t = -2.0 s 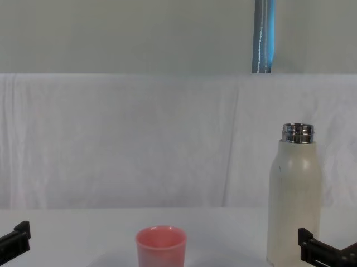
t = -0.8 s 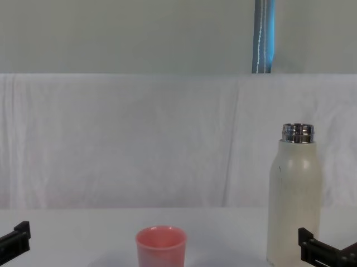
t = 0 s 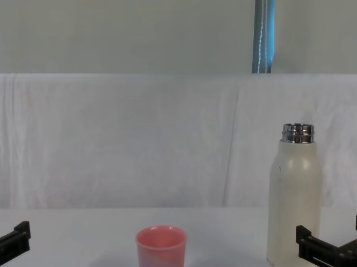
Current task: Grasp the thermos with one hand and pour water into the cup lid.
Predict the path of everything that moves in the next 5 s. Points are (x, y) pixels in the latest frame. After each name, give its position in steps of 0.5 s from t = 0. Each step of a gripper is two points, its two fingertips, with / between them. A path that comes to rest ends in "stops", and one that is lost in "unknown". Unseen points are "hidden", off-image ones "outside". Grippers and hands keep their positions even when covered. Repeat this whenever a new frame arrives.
robot's right gripper: (299, 224)/(356, 217) (301, 201)/(356, 200) (302, 180)/(353, 179) (294, 170)/(343, 168) (284, 173)/(331, 170) (280, 177)/(326, 174) (277, 183)/(324, 180) (274, 181)/(320, 180) (269, 177)/(314, 178) (267, 178)/(311, 178) (267, 178)/(310, 178)

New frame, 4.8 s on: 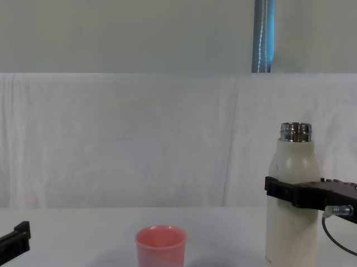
cream thermos bottle: (293, 201) (293, 201) (291, 199) (294, 167) (291, 156) (276, 157) (259, 173) (247, 186) (244, 189) (242, 187) (234, 188)
robot's right gripper: (267, 178)/(310, 178) (267, 178)/(310, 178) (266, 175)/(309, 175) (264, 143)/(307, 134) (256, 143)/(296, 120) (241, 158)/(273, 118) (224, 177)/(251, 133) (214, 199)/(238, 153) (220, 199)/(240, 154) (221, 198)/(238, 151) (212, 204)/(226, 156)

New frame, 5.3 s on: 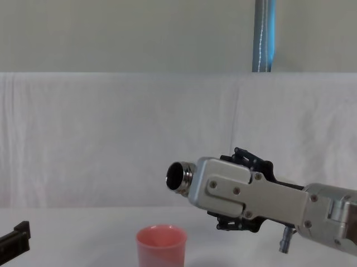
cream thermos bottle: (230, 190) (229, 189) (230, 189) (235, 188) (237, 187) (239, 186) (240, 186) (239, 185) stops
robot's right gripper: (207, 207)/(221, 159) (204, 207)/(215, 158) (205, 206)/(214, 157) (210, 206)/(217, 159) (211, 205)/(219, 158) (212, 205)/(219, 158) (214, 206)/(220, 158) (213, 204)/(219, 157) stops

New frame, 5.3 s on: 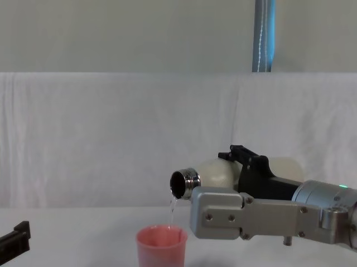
cream thermos bottle: (239, 182) (239, 183) (239, 182) (239, 181) (239, 181) (237, 186) (235, 182) (242, 166) (259, 158) (283, 164) (296, 173)
robot's right gripper: (213, 202)/(219, 155) (214, 202)/(219, 155) (214, 202)/(219, 155) (213, 202)/(218, 155) (213, 202)/(218, 154) (210, 208)/(216, 160) (208, 201)/(220, 153) (207, 166)/(234, 125) (224, 144)/(262, 120) (255, 135)/(296, 128) (269, 141)/(311, 138)

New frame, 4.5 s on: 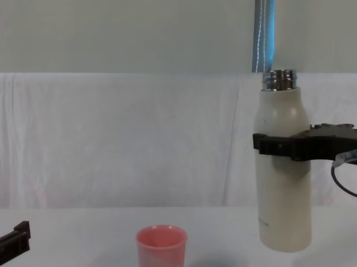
cream thermos bottle: (283, 164) (296, 173) (298, 184) (295, 190) (292, 193) (289, 198) (287, 199) stops
robot's right gripper: (255, 135)/(296, 128) (269, 141)/(311, 138) (272, 150)/(315, 148) (269, 155)/(311, 154) (267, 161)/(308, 159) (263, 171)/(304, 167) (261, 172)/(302, 169) (261, 174)/(302, 171) stops

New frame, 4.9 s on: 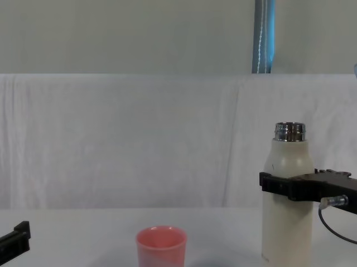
robot's right gripper: (261, 173)/(304, 170) (261, 174)/(304, 171) (262, 167)/(305, 165) (261, 157)/(303, 155) (264, 145)/(306, 144) (268, 103)/(311, 104) (290, 80)/(335, 80) (340, 84)/outside (356, 102)/outside (339, 149)/outside (314, 181)/outside

